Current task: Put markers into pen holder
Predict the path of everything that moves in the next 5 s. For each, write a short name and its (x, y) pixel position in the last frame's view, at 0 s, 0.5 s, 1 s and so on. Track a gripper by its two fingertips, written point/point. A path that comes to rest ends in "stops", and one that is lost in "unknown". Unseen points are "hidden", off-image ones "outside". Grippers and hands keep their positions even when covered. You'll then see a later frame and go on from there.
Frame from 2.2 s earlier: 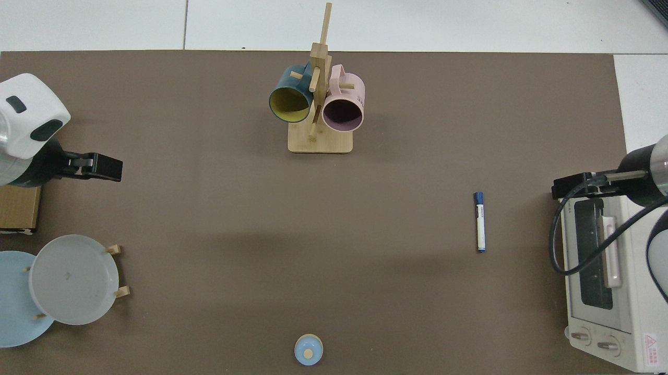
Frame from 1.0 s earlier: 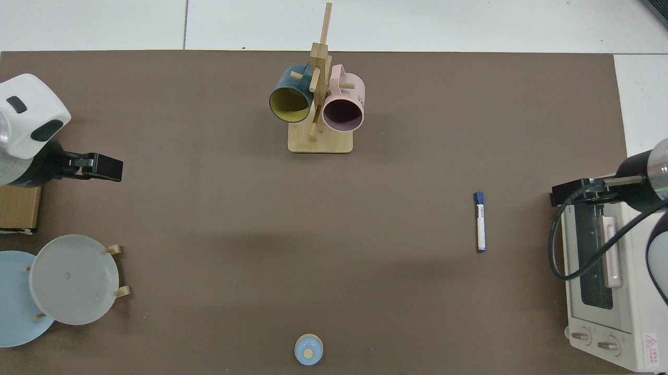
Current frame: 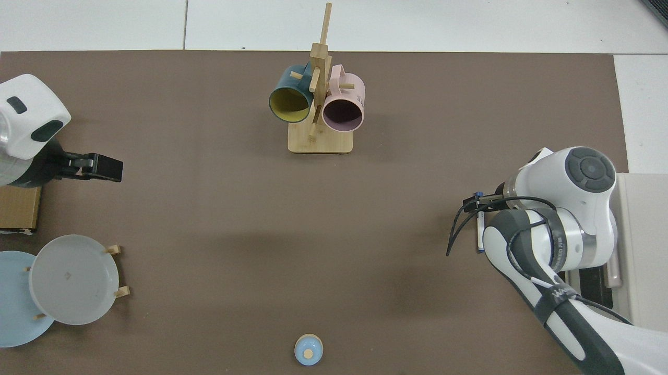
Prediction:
white marker with blue cap: (480, 222) (480, 222) (478, 221) (462, 215) (418, 203) (359, 189) (317, 181) (297, 179) (286, 180) (280, 181) (278, 182)
robot's left gripper: (117, 175)/(62, 174) (117, 175)/(62, 174) (120, 176)/(65, 173) (125, 183)/(69, 179) (166, 209)/(111, 196) (195, 223)/(148, 198) (237, 238)/(199, 200) (246, 217)/(225, 166) (264, 217)/(254, 162) (266, 217)/(260, 167) (261, 191)/(260, 178)
robot's right gripper: (507, 207)/(470, 210) (502, 213)/(468, 214) (485, 214)/(479, 214) (473, 206)/(467, 204) (431, 188)/(426, 184) (370, 188)/(366, 181) (324, 180)/(323, 172) (303, 183)/(303, 174) (292, 185)/(292, 176) (289, 186)/(289, 177) (286, 189)/(286, 180)

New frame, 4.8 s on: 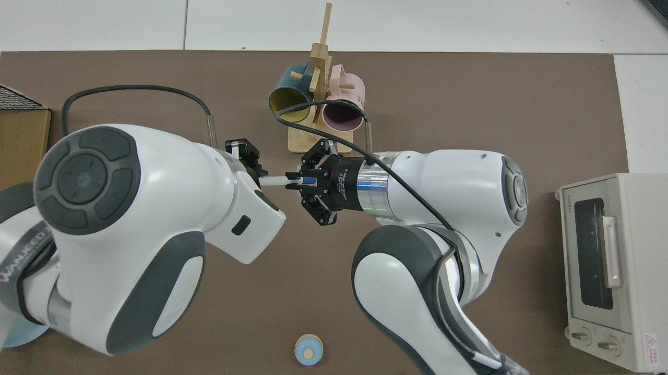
white marker with blue cap: (280, 181) (277, 183) (267, 188) (224, 192) (135, 180) (61, 185) hidden hidden hidden hidden hidden
robot's left gripper: (266, 211)/(262, 174) (261, 189)/(260, 179) (256, 193)/(255, 183) (196, 198)/(195, 188) (110, 187)/(108, 178) outside outside outside outside outside outside
robot's right gripper: (289, 186)/(289, 177) (287, 189)/(287, 180) (298, 201)/(295, 164) (346, 219)/(319, 181) (439, 205)/(399, 181) (518, 187)/(471, 176) (588, 192)/(538, 194) (590, 191)/(540, 194) (594, 191)/(543, 194) (597, 191)/(545, 195) (590, 196)/(539, 200)

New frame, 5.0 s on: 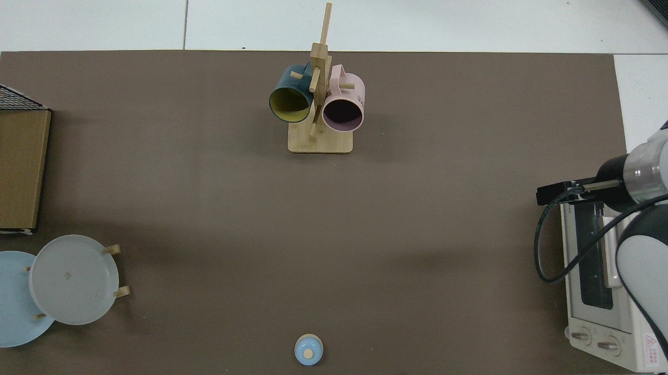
robot's left gripper: outside outside outside outside outside (9, 169)/outside (99, 188)/(60, 161) (120, 190)/(77, 177) (113, 190)/(62, 179) (110, 193)/(58, 182) (110, 193)/(58, 183)
robot's right gripper: (590, 196)/(539, 200) (589, 197)/(539, 202) (591, 200)/(540, 204) (592, 200)/(541, 204) (594, 213)/(543, 217) (603, 223)/(551, 228) (604, 223)/(551, 228) (601, 210)/(548, 215) (602, 208)/(549, 213) (605, 198)/(553, 202) (622, 179)/(568, 182)

